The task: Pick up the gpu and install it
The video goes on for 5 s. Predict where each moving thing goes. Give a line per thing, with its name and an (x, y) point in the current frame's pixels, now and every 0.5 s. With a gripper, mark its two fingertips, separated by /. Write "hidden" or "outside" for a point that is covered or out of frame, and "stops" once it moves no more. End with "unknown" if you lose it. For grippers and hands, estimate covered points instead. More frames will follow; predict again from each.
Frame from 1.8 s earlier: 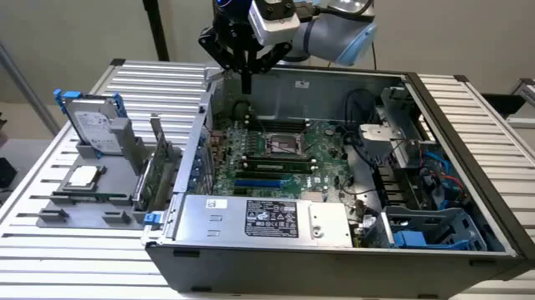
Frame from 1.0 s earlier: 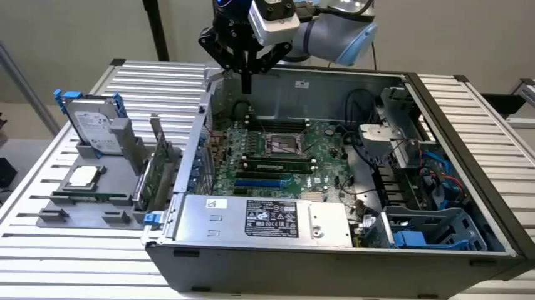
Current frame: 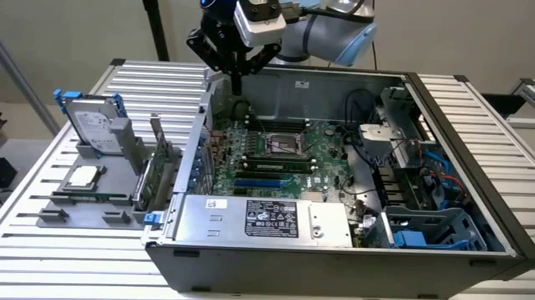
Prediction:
gripper: (240, 91)/(240, 91) (225, 94)/(225, 94) (210, 97)/(210, 97) (194, 100)/(194, 100) (179, 103)/(179, 103) (165, 106)/(165, 106) (150, 109)/(150, 109) (135, 112)/(135, 112) stops

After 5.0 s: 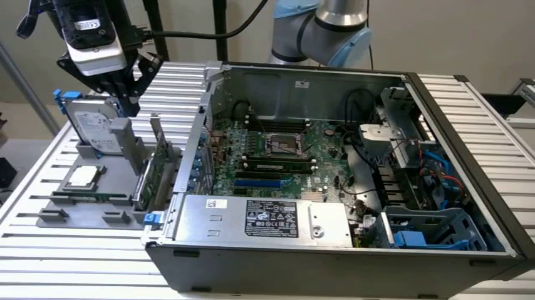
gripper: (133, 113)/(133, 113) (159, 108)/(102, 104) (159, 108)/(102, 104) (159, 110)/(102, 106) (159, 115)/(103, 111) (159, 119)/(104, 116) (160, 124)/(105, 120) (160, 128)/(107, 125) (161, 132)/(108, 129) (162, 137)/(110, 133) (163, 141)/(112, 137)

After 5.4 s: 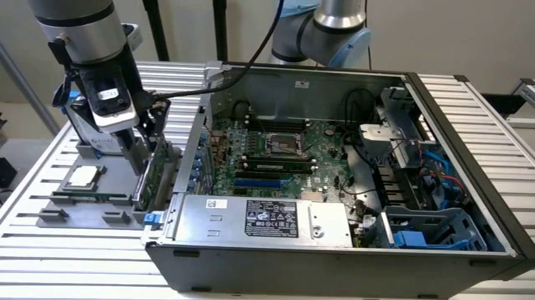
gripper: (164, 144)/(113, 141) (164, 148)/(114, 145) (165, 152)/(116, 149) (166, 155)/(117, 153) (166, 158)/(118, 156) (166, 162)/(118, 160) (167, 165)/(120, 163) (169, 166)/(122, 165) (169, 166)/(122, 165) (169, 166)/(123, 165) (149, 169)/(149, 169)

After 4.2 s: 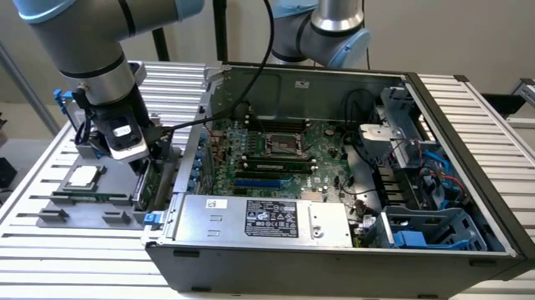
gripper: (169, 166)/(122, 164) (170, 166)/(124, 165) (149, 169)/(149, 169) stops

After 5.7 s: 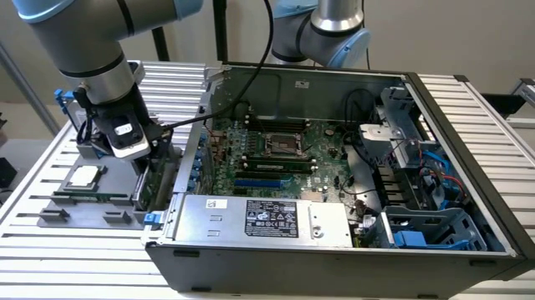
green graphics card: (151, 175) (150, 172) (148, 167) (146, 160) (145, 152) (145, 144) (146, 135) (146, 126) (151, 117) (161, 109) (172, 100)
gripper: (149, 169)/(149, 169) (148, 166)/(148, 166) (146, 162)/(146, 162) (143, 155)/(143, 155) (140, 146)/(140, 146) (136, 137)/(136, 137) (135, 127)/(135, 127) (139, 116)/(139, 116) (147, 104)/(147, 104) (157, 92)/(157, 92) (170, 80)/(170, 80)

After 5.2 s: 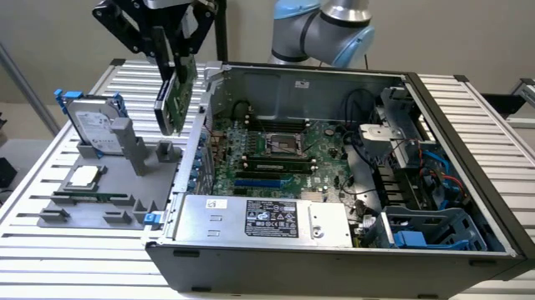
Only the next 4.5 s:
green graphics card: (176, 97) (196, 96) (212, 97) (227, 99) (245, 104) (258, 108) (267, 111) (276, 113) (285, 116) (293, 119)
gripper: (176, 77)/(176, 77) (193, 76)/(193, 76) (210, 77)/(210, 77) (227, 78)/(227, 78) (244, 83)/(244, 83) (261, 87)/(261, 87) (276, 92)/(276, 92) (287, 97)/(287, 97) (292, 101)/(292, 101) (292, 101)/(292, 101)

